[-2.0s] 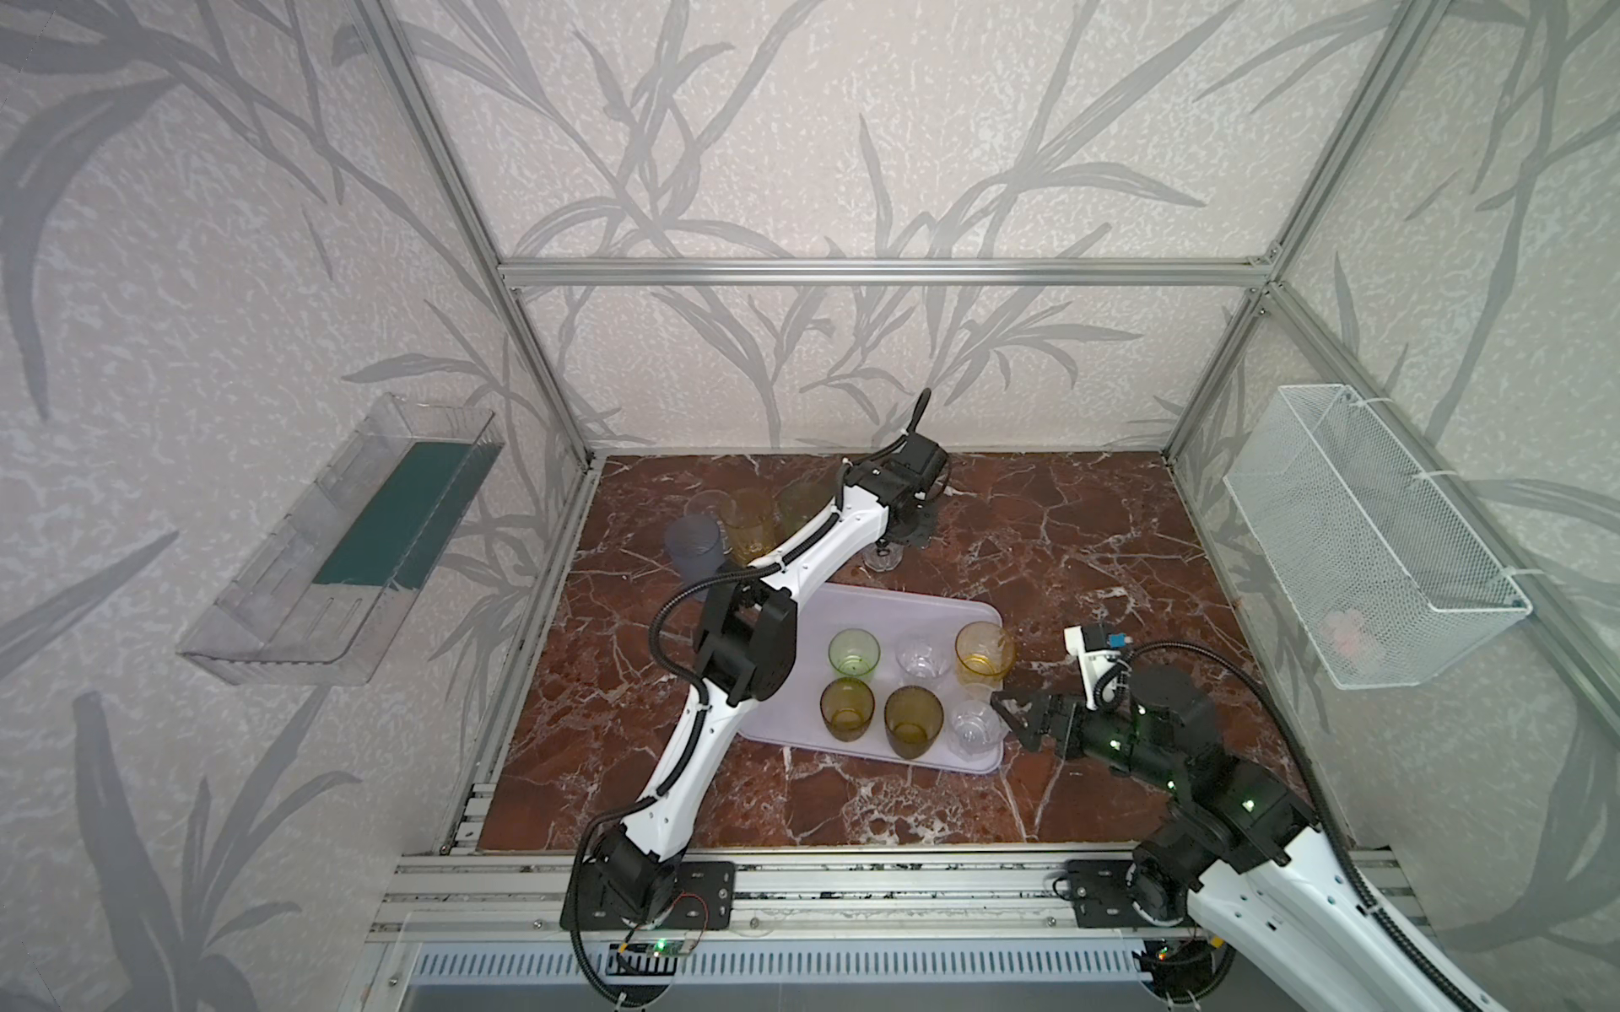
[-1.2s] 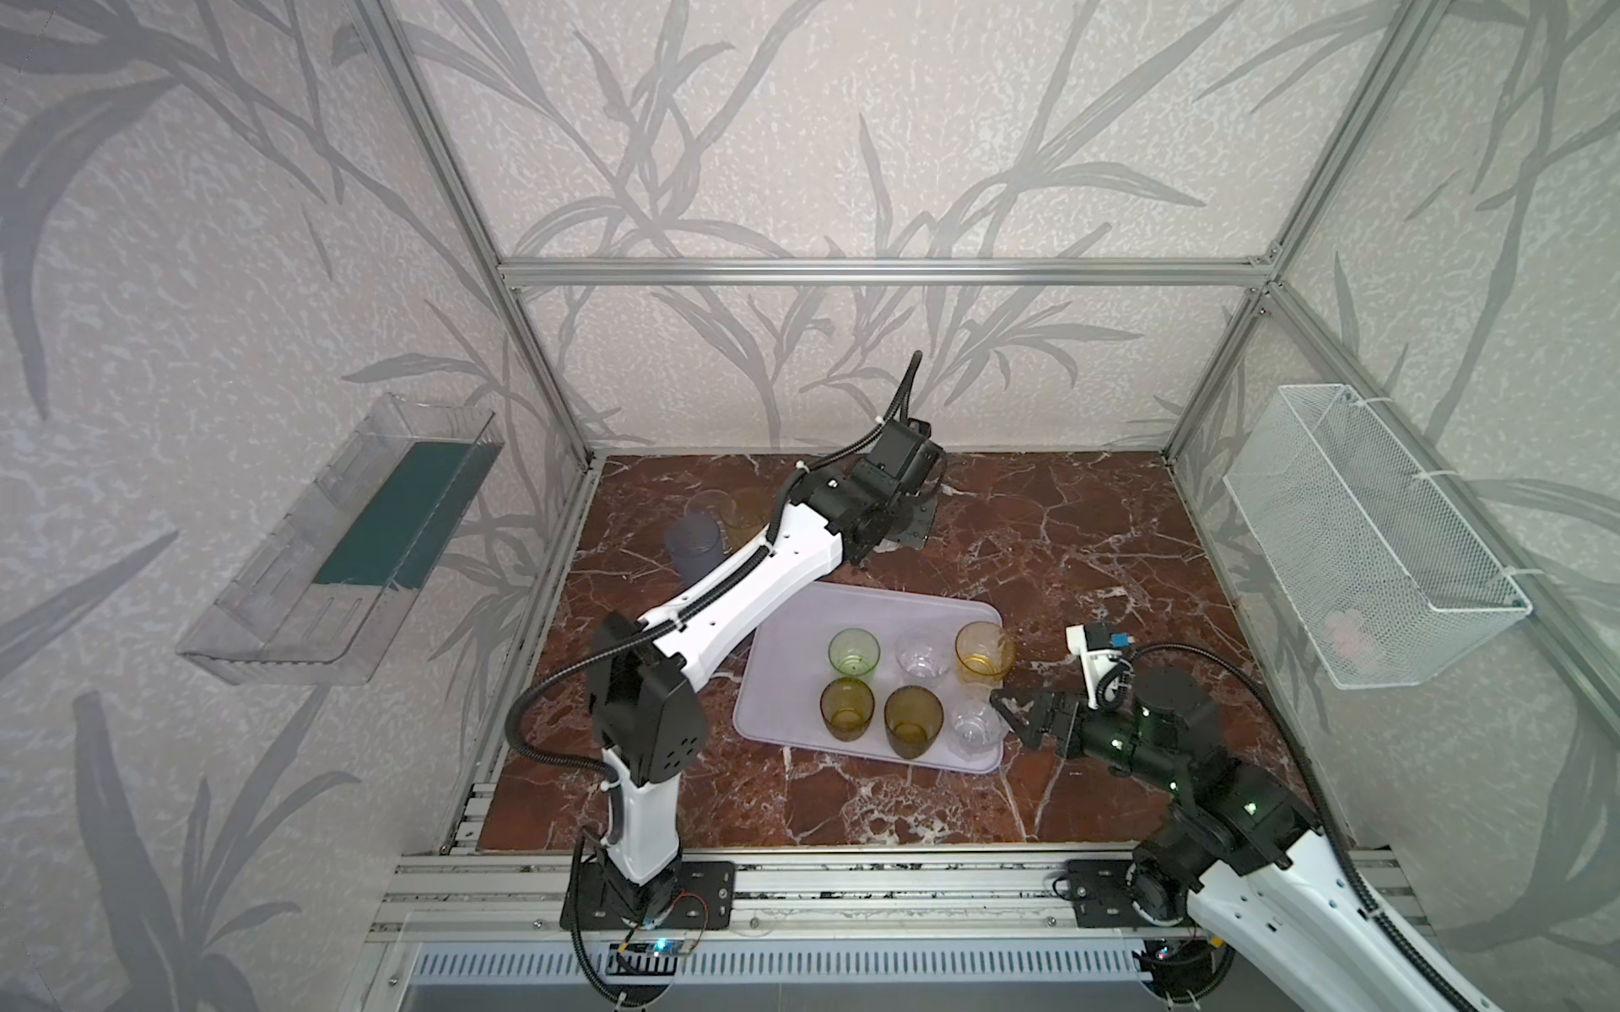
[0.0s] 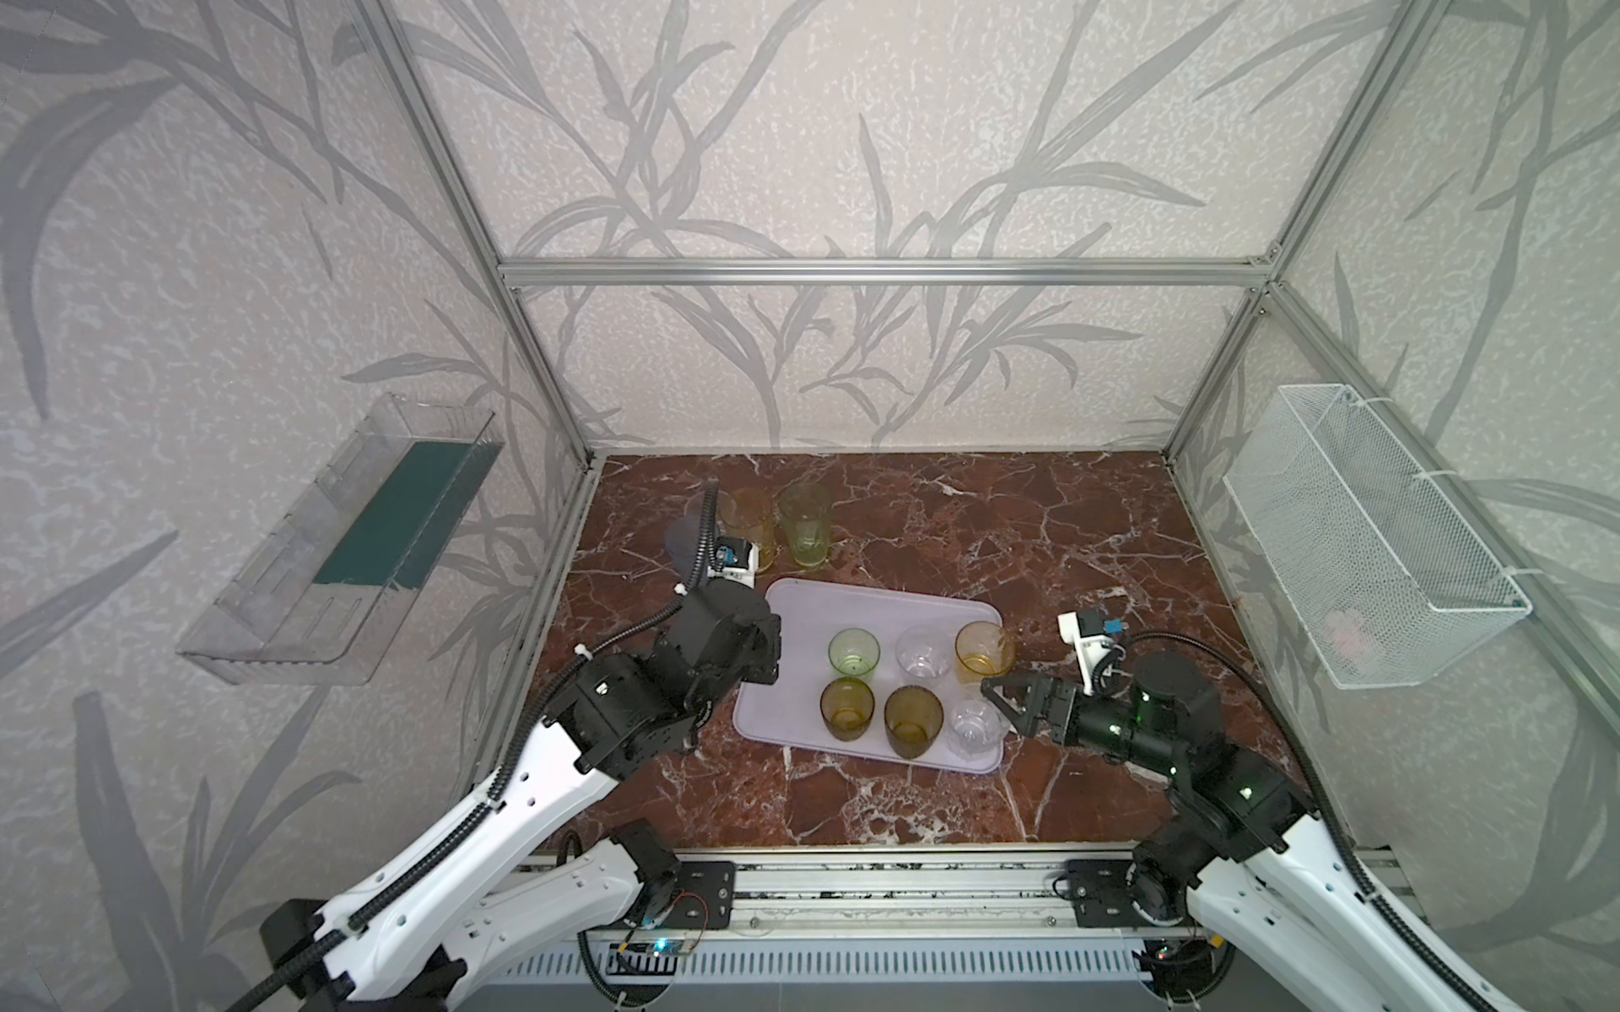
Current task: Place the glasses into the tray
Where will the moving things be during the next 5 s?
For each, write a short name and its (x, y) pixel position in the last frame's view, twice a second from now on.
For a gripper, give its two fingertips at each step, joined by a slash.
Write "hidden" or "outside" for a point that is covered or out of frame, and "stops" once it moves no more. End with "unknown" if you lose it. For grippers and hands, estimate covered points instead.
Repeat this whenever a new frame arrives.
robot's left gripper: (761, 617)/(763, 617) (776, 637)/(778, 637) (802, 645)/(803, 646) (813, 654)/(815, 655) (801, 636)/(841, 642) (756, 571)/(817, 568) (687, 493)/(750, 472) (645, 485)/(699, 454) (652, 506)/(677, 492) (663, 512)/(688, 501) (672, 513)/(694, 504)
robot's right gripper: (982, 685)/(1016, 691) (994, 690)/(1022, 691) (1000, 698)/(1027, 699) (999, 698)/(1026, 699) (997, 698)/(1025, 700) (991, 698)/(1022, 698) (999, 679)/(1036, 665) stops

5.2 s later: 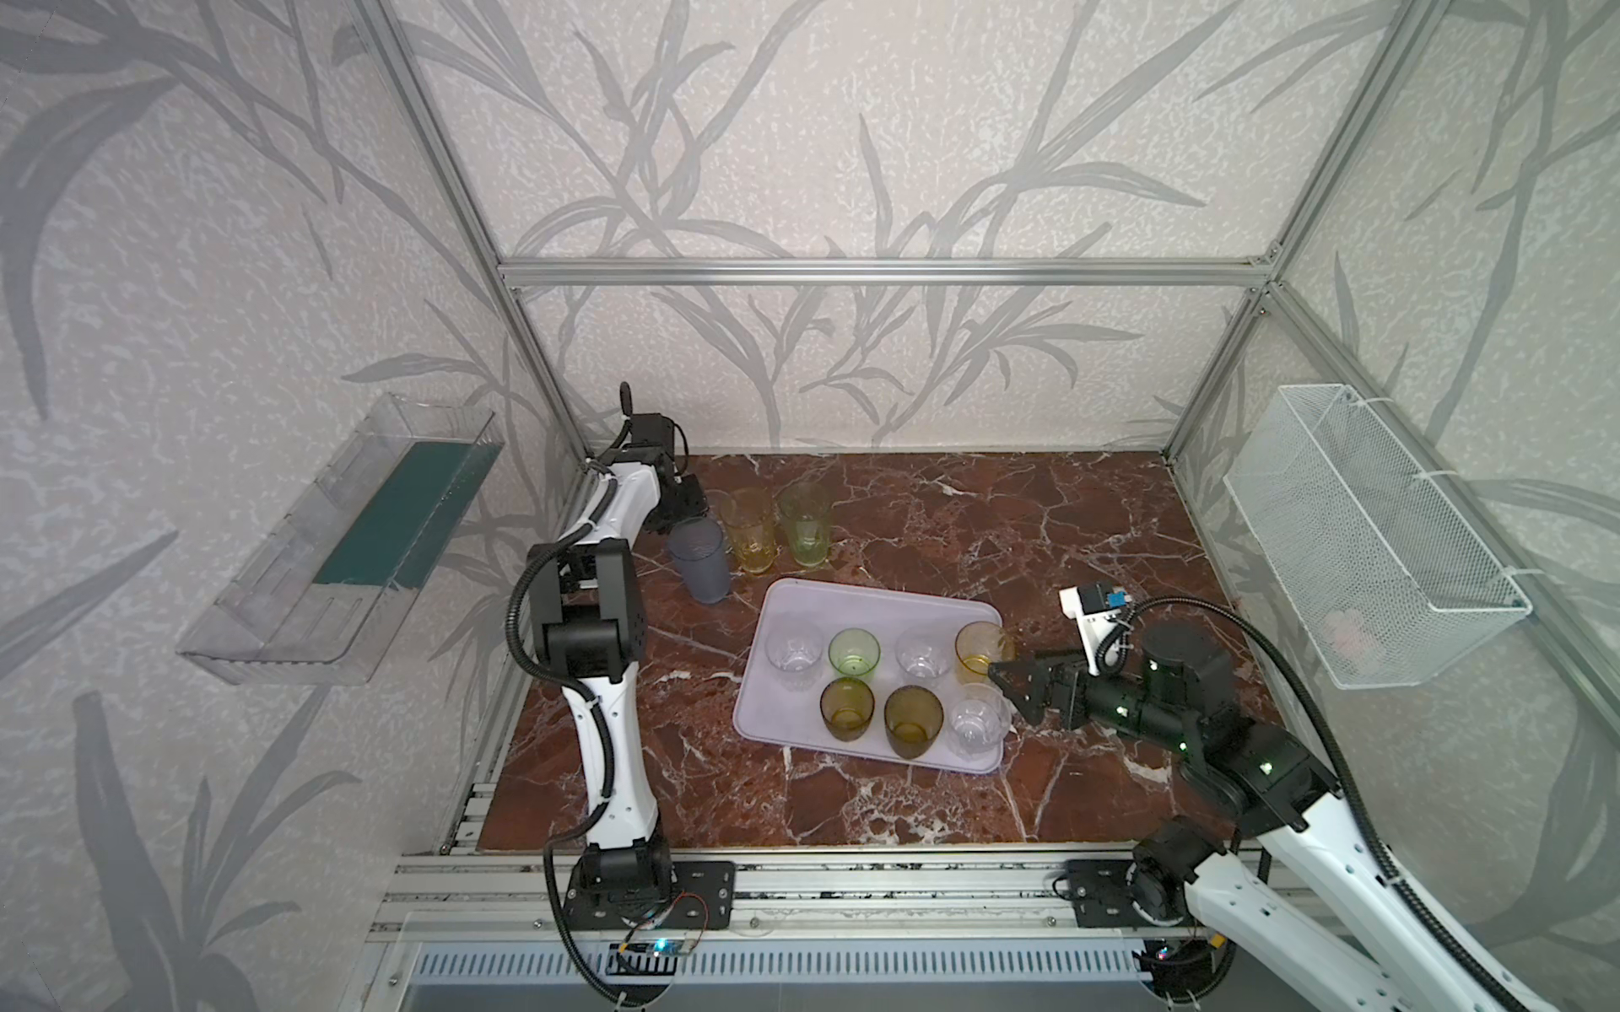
small clear glass: hidden hidden hidden hidden hidden (664, 541) (678, 605) (709, 644) (738, 671) (757, 690) (767, 696)
robot's left gripper: (681, 521)/(701, 513) (689, 516)/(693, 514) (683, 518)/(685, 517) (653, 489)/(655, 488) (627, 498)/(629, 497) (633, 547)/(635, 546) (642, 609)/(644, 609) (686, 651)/(688, 651) (718, 670)/(720, 670) (733, 688)/(735, 688) (742, 697)/(744, 697)
robot's right gripper: (990, 669)/(1035, 657) (992, 670)/(1038, 659) (993, 669)/(1040, 658) (993, 669)/(1039, 658) (991, 670)/(1036, 659) (981, 664)/(1023, 654) (975, 654)/(1017, 648) (969, 644)/(1009, 642) stops

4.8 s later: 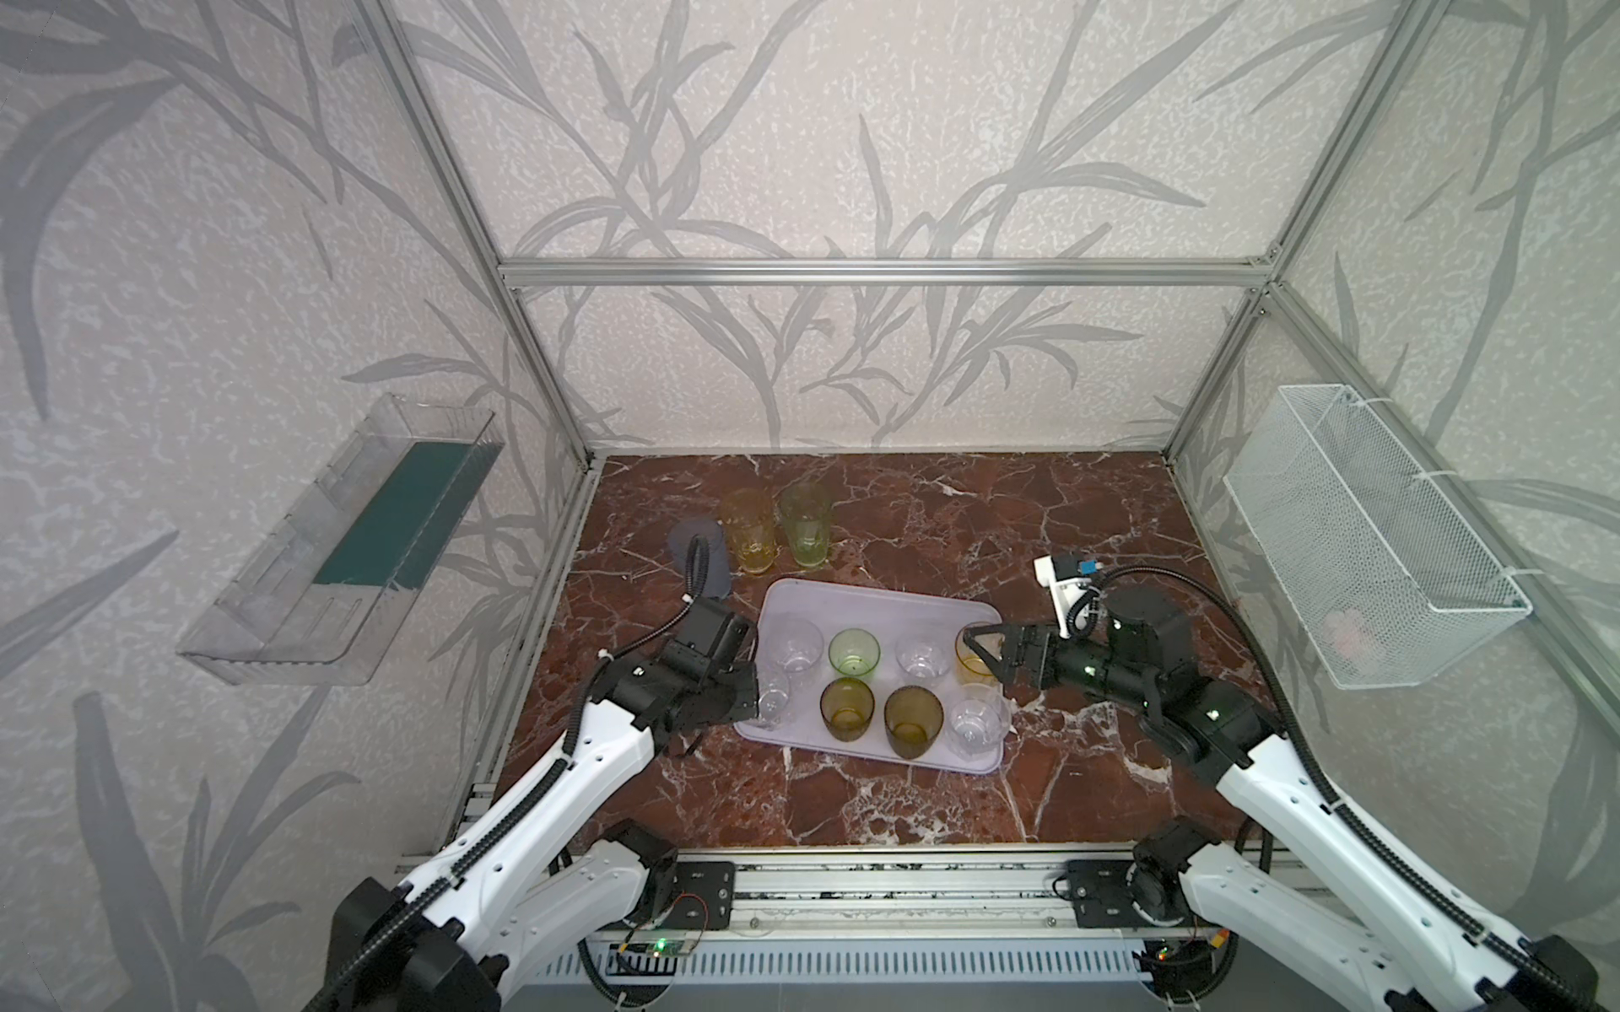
robot's left gripper: (739, 695)/(740, 695) (746, 697)/(747, 697) (738, 694)/(761, 690) (710, 683)/(776, 670) (719, 641)/(782, 625) (731, 647)/(781, 623) stops
robot's right gripper: (965, 634)/(1008, 631) (966, 634)/(1009, 631) (967, 634)/(1009, 631) (965, 637)/(1012, 638) (916, 596)/(967, 591) (836, 542)/(867, 537) (816, 528)/(836, 525) (814, 511)/(832, 510) (819, 504)/(834, 503) (820, 504)/(831, 503) (832, 504)/(837, 503)

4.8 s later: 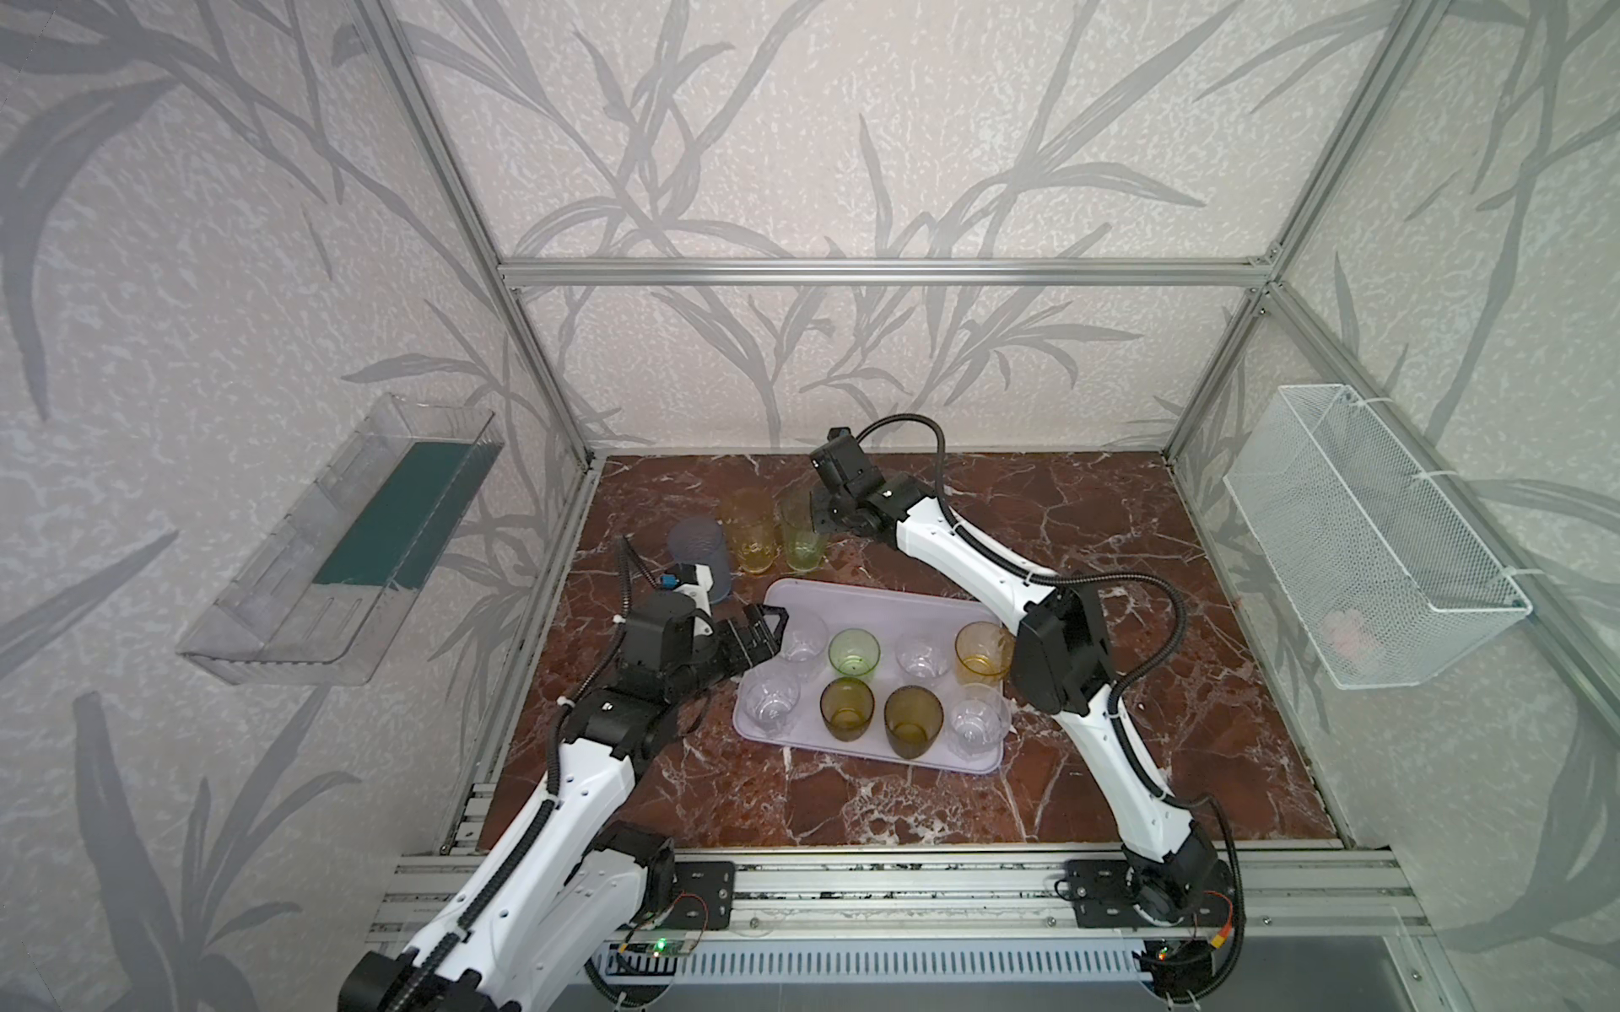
tall green glass: (802, 529) (808, 527) (828, 526) (858, 526) (894, 525) (942, 538) (977, 569) (995, 591) (994, 597) stops
robot's right gripper: (826, 504)/(834, 503) (835, 502)/(840, 502) (846, 506)/(851, 506) (883, 510)/(887, 510) (921, 513)/(925, 513) (976, 529)/(980, 528) (1016, 556)/(1020, 556) (1027, 582)/(1032, 582) (1025, 589)/(1029, 589) (1015, 593)/(1019, 593) (994, 594)/(1032, 592)

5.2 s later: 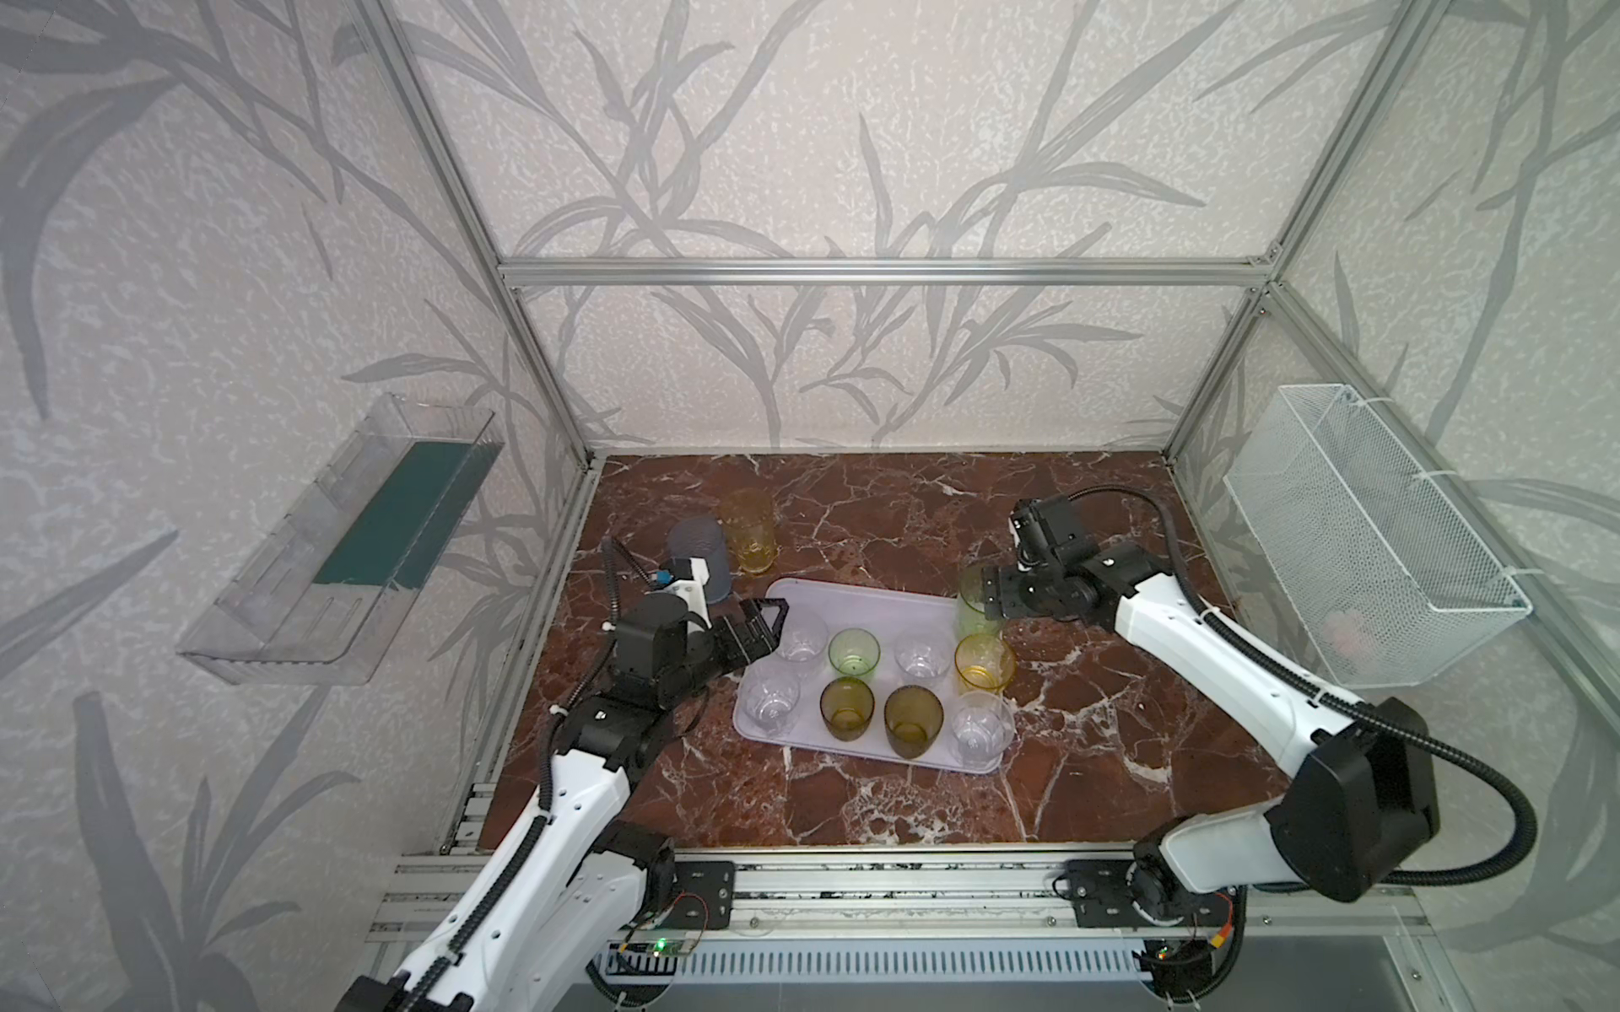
tall amber glass: (752, 531) (752, 531) (752, 531) (752, 531) (752, 531) (752, 531) (757, 532) (764, 534) (832, 550) (860, 577) (871, 595)
robot's left gripper: (739, 627)/(785, 605) (738, 630)/(786, 607) (734, 581)/(786, 556) (735, 504)/(782, 491) (758, 501)/(786, 497) (765, 507)/(776, 506) (772, 509)/(774, 509) (788, 515)/(789, 515) (856, 534)/(857, 534) (884, 575)/(885, 576) (899, 592)/(900, 592)
robot's right gripper: (985, 593)/(1043, 591) (978, 581)/(1044, 580) (988, 567)/(1051, 568) (989, 604)/(1044, 593) (997, 632)/(1052, 619) (999, 633)/(1055, 620) (1001, 635)/(1057, 624) (1006, 636)/(1061, 628) (1016, 648)/(1071, 645) (1016, 659)/(1070, 660) (1017, 660)/(1071, 662)

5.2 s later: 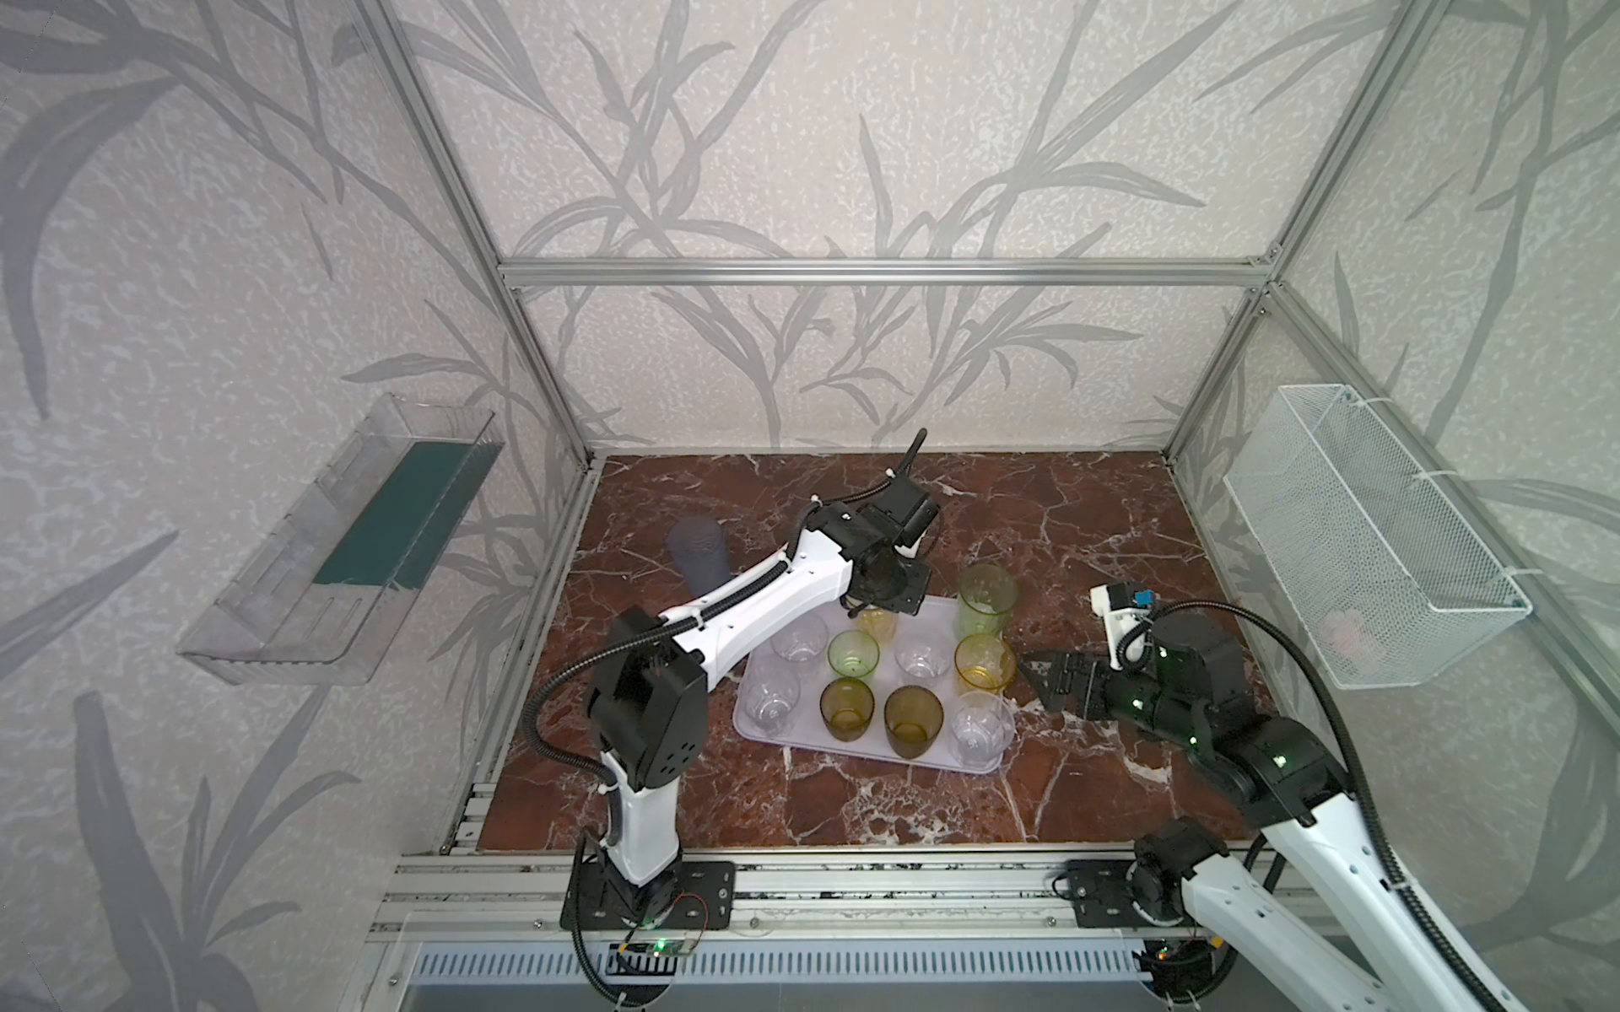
robot's left gripper: (903, 597)/(905, 597) (899, 591)/(919, 597) (870, 571)/(930, 593) (857, 553)/(920, 575) (825, 532)/(891, 550) (750, 516)/(819, 521) (673, 533)/(733, 526) (699, 544)/(729, 541) (707, 546)/(722, 544) stops

